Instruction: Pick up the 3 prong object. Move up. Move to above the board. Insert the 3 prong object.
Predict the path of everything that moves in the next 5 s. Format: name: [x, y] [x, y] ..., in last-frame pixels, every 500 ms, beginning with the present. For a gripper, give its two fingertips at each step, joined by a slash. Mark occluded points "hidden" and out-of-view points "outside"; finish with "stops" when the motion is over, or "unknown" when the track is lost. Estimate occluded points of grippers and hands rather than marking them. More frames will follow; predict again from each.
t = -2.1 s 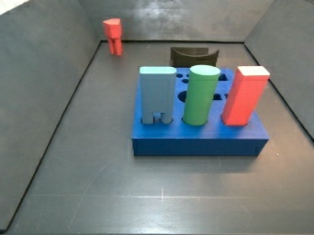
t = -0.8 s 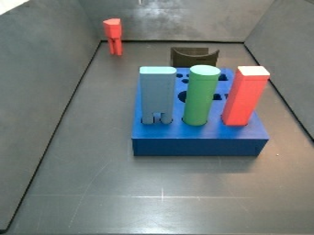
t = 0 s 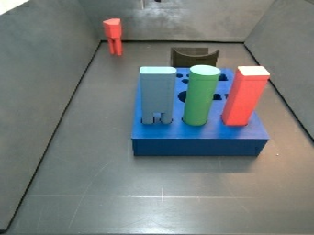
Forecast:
red three-prong object: [113, 36] [113, 36] [113, 36] [113, 36] [113, 36] [113, 36] [113, 36] [114, 35] [115, 34] [116, 30] [116, 19]
gripper: [158, 3]/[143, 9] [156, 12]/[141, 19] [154, 17]/[140, 24] [145, 23]/[131, 31] [138, 26]/[123, 33] [134, 28]/[119, 35] [131, 28]/[115, 35] [122, 32]/[115, 35] [121, 30]/[114, 33] [123, 29]/[116, 32] [121, 14]/[114, 17]

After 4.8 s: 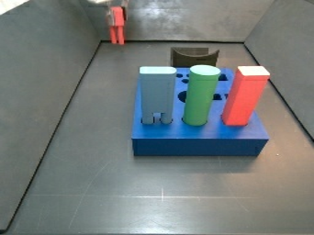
red three-prong object: [116, 25] [115, 11] [114, 4] hidden hidden hidden hidden hidden [141, 0] [144, 0] [155, 1]
gripper: [123, 22]/[115, 25] [121, 6]/[114, 8] outside outside outside outside outside outside outside outside outside

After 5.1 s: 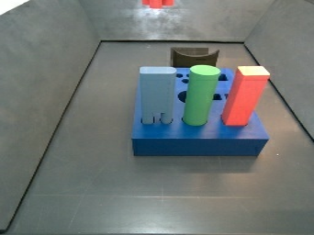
red three-prong object: [158, 1] [155, 2] [155, 3] [160, 5] [165, 7] [170, 8] [178, 16] [182, 22] [188, 31] [192, 41] [191, 49]
gripper: outside outside outside outside outside outside [192, 9]/[174, 10] [193, 19]/[177, 19] [199, 31]/[182, 31] [204, 37]/[188, 38] [203, 46]/[188, 47]

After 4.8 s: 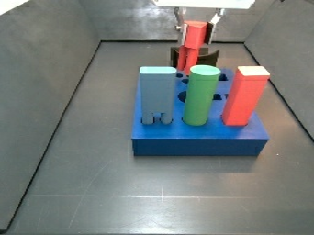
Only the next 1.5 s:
red three-prong object: [192, 46] [189, 52] [187, 59] [185, 62]
gripper: [203, 44]/[188, 45] [202, 53]/[187, 53] [198, 60]/[184, 61] [194, 66]/[180, 67]

